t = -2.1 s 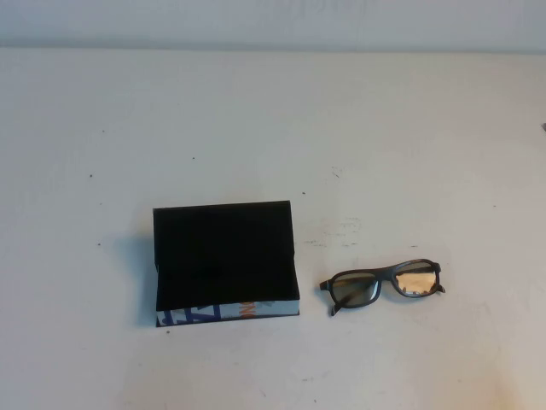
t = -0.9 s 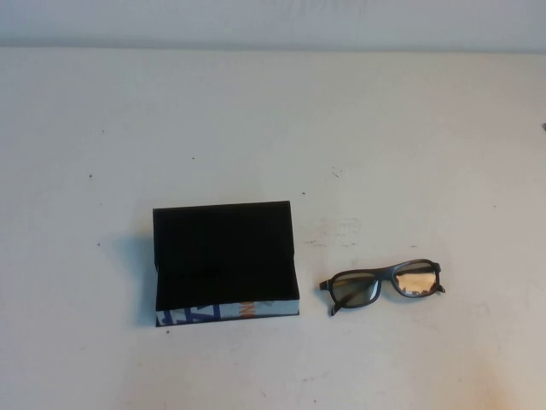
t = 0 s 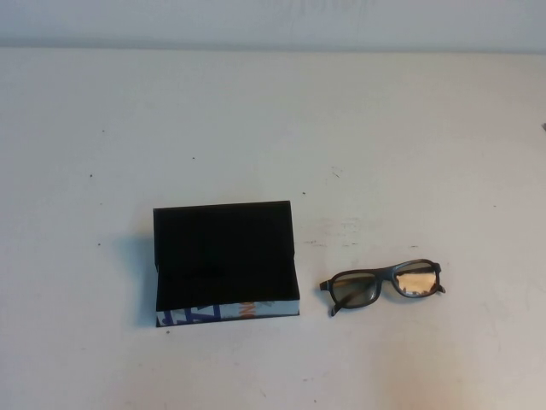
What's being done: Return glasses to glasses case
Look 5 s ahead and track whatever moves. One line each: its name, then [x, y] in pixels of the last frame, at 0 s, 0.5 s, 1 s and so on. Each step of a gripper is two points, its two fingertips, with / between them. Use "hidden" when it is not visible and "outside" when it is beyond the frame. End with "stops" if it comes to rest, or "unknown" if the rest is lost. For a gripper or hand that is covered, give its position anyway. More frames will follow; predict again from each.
dark-framed glasses: [382, 285] [382, 285] [382, 285] [382, 285] [382, 285] [382, 285] [382, 283] [386, 290] [395, 268] [290, 250] [240, 286]
robot's right gripper: outside [530, 317]/[530, 317] [435, 305]/[438, 300] [392, 282]/[389, 246] [395, 290]/[388, 257] [387, 290]/[380, 258] [385, 298]/[377, 268] [390, 299]/[385, 286] [398, 280]/[396, 274] [298, 254]/[296, 247] [239, 287]/[238, 281]

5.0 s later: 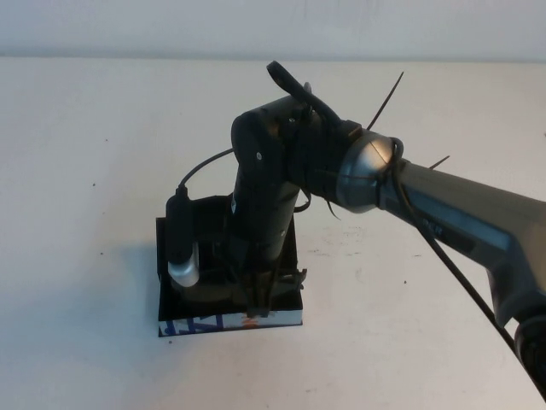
dark-framed glasses: [240, 286] [237, 288] [234, 291] [232, 294] [230, 298] [229, 293] stops
robot's left gripper: outside outside outside outside outside outside outside outside outside [112, 342]/[112, 342] [195, 344]/[195, 344]
robot's right gripper: [239, 287]/[238, 281] [234, 290]/[234, 284] [232, 299]/[231, 293] [232, 300]/[231, 294] [232, 303]/[228, 280] [226, 240]/[228, 216] [257, 192]/[258, 192] [253, 195]/[253, 195] [245, 189]/[246, 189] [276, 181]/[276, 181] [266, 166]/[266, 166]

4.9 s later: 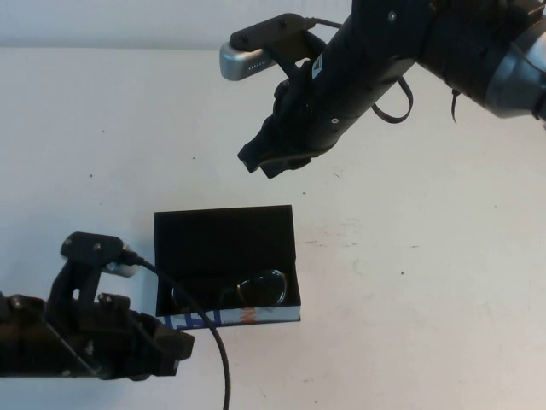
black glasses case with printed sides: [226, 268] [226, 268] [226, 271] [225, 274] [223, 283] [221, 293] [219, 300] [219, 300] [224, 289] stops
robot's left gripper: [189, 343]/[189, 343] [204, 334]/[204, 334] [197, 331]/[197, 331] [195, 332]/[195, 332] [195, 332]/[195, 332] [195, 332]/[195, 332] [195, 332]/[195, 332] [199, 331]/[199, 331] [219, 317]/[219, 317] [158, 249]/[158, 249] outside
robot's right gripper: [270, 167]/[270, 167] [252, 166]/[252, 166] [240, 187]/[240, 186] [245, 213]/[245, 213] [234, 220]/[234, 220] [221, 251]/[221, 251] [224, 304]/[224, 304] [233, 308]/[233, 308] [285, 204]/[285, 204] [351, 148]/[351, 148] [500, 260]/[500, 260]

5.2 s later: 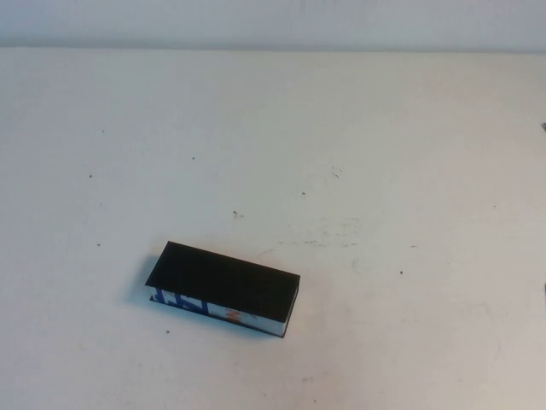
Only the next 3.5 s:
robot's left gripper: outside [0, 349]/[0, 349] [3, 352]/[3, 352] [3, 352]/[3, 352] [3, 352]/[3, 352] [3, 352]/[3, 352] outside outside

